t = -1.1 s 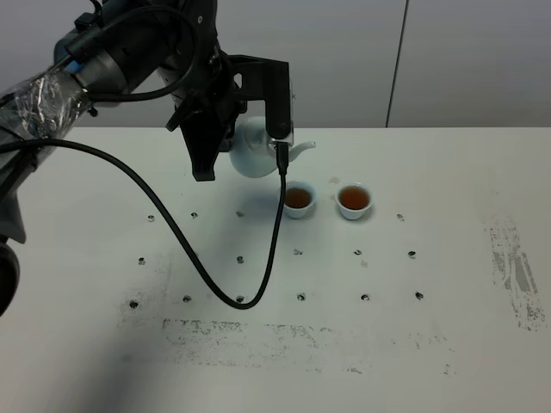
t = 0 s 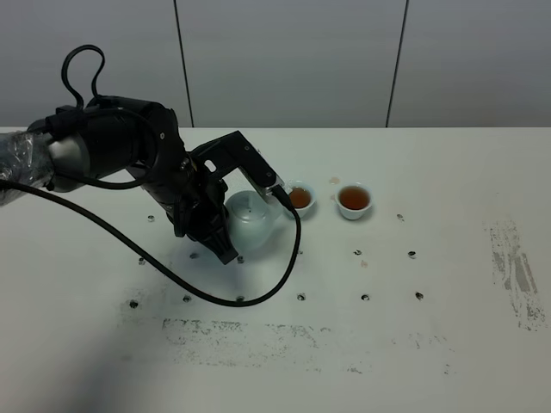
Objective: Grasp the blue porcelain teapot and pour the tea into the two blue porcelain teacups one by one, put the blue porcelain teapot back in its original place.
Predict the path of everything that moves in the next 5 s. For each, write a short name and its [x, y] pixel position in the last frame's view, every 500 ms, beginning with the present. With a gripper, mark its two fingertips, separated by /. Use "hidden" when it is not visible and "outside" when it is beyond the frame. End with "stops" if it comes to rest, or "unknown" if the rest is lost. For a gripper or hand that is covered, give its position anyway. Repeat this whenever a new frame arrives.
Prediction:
pale blue porcelain teapot: [251, 219] [252, 224] [250, 221] [231, 185] [201, 233] [190, 269] [183, 274] [183, 274] [185, 276] stops
black robot gripper: [224, 232]/[218, 225] [226, 238]/[220, 230] [224, 236]/[218, 228] [205, 203]/[198, 196] [177, 255]/[169, 249] [167, 292]/[159, 286] [160, 297]/[152, 291] [160, 297]/[152, 291] [161, 299]/[154, 293] [161, 302]/[153, 296] [166, 308]/[148, 296]

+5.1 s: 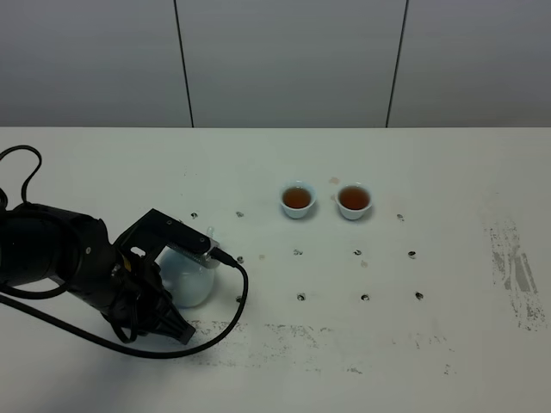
black robot gripper: [167, 310]/[146, 296] [165, 312]/[142, 296] [148, 315]/[123, 299] [106, 311]/[79, 297] [76, 305]/[47, 292] outside outside outside outside outside outside

